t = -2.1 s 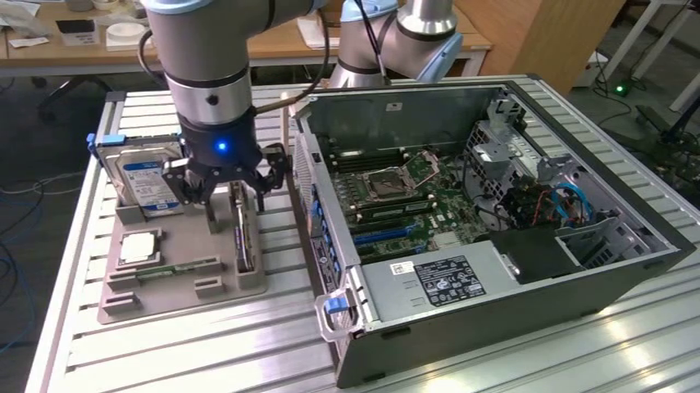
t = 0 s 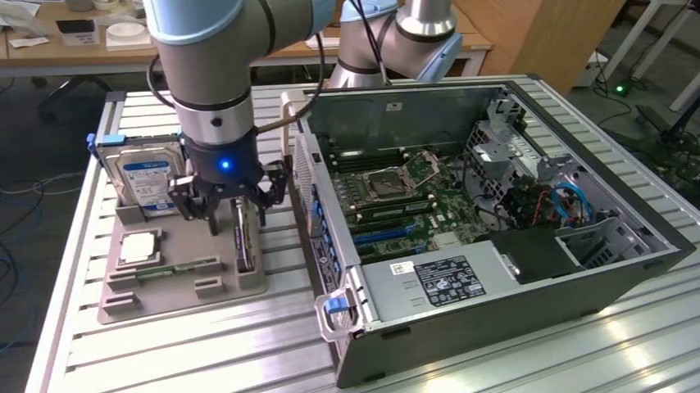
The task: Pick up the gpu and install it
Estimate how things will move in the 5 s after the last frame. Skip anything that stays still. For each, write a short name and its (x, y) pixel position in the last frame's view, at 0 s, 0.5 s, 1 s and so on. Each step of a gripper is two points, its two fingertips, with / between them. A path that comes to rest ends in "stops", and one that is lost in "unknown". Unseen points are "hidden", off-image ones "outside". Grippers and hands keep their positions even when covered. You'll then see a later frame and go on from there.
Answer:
gripper: (260, 223)/(217, 231) (261, 227)/(218, 235) (261, 230)/(218, 238) (261, 232)/(219, 240) (261, 231)/(219, 238) (261, 232)/(219, 238) (261, 233)/(219, 238) (258, 234)/(223, 238) (255, 235)/(227, 238) stops

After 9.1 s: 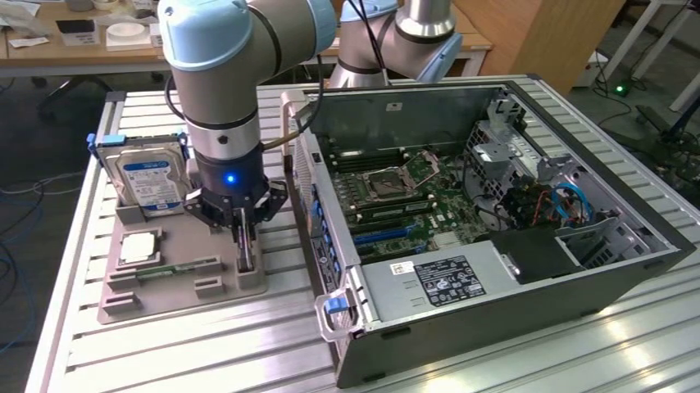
graphics card: (243, 229) (243, 227) (242, 226) (242, 224) (242, 222) (241, 219) (240, 216) (240, 213) (239, 211) stops
gripper: (251, 237)/(238, 239) (251, 237)/(238, 239) (251, 236)/(238, 238) (251, 233)/(238, 234) (250, 230)/(237, 231) (250, 227)/(236, 228) (249, 225)/(236, 226) (249, 222)/(235, 223) (249, 219)/(235, 221) stops

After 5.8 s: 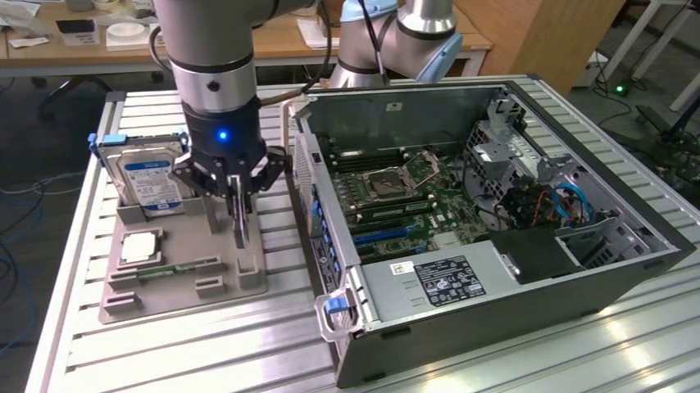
graphics card: (237, 201) (237, 199) (236, 196) (236, 194) (235, 192) (235, 189) (234, 187) (234, 186) stops
gripper: (247, 210)/(233, 211) (247, 209)/(233, 210) (247, 206)/(233, 208) (247, 205)/(232, 206) (246, 202)/(232, 204) (246, 199)/(231, 201) (246, 198)/(231, 199) (245, 197)/(231, 198) stops

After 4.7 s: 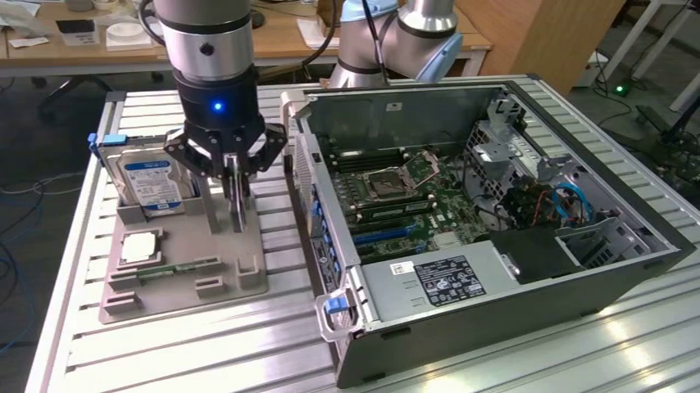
graphics card: (233, 182) (233, 181) (233, 179) (233, 177) (233, 176) (232, 174) (232, 173) (232, 172) (232, 172) stops

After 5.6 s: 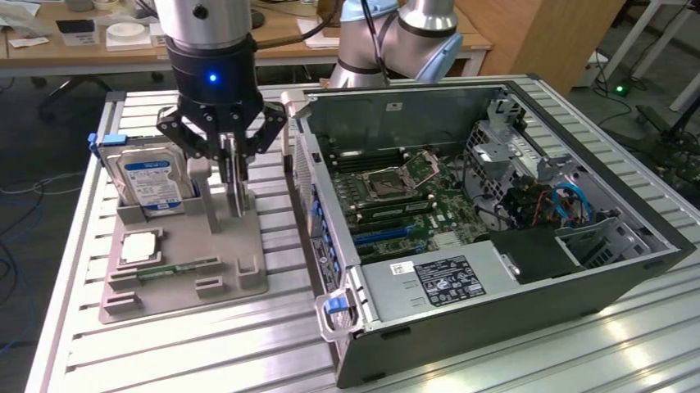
graphics card: (231, 164) (230, 159) (229, 156) (229, 152) (228, 146) (227, 141) (226, 135) (225, 130) (224, 124) (224, 120) (223, 117)
gripper: (242, 177)/(227, 178) (242, 173)/(226, 174) (241, 170)/(226, 171) (241, 166)/(225, 167) (240, 162)/(224, 163) (240, 157)/(223, 158) (239, 151)/(222, 152) (238, 146)/(221, 147) (237, 141)/(220, 142) (237, 137)/(220, 138) (236, 133)/(219, 134)

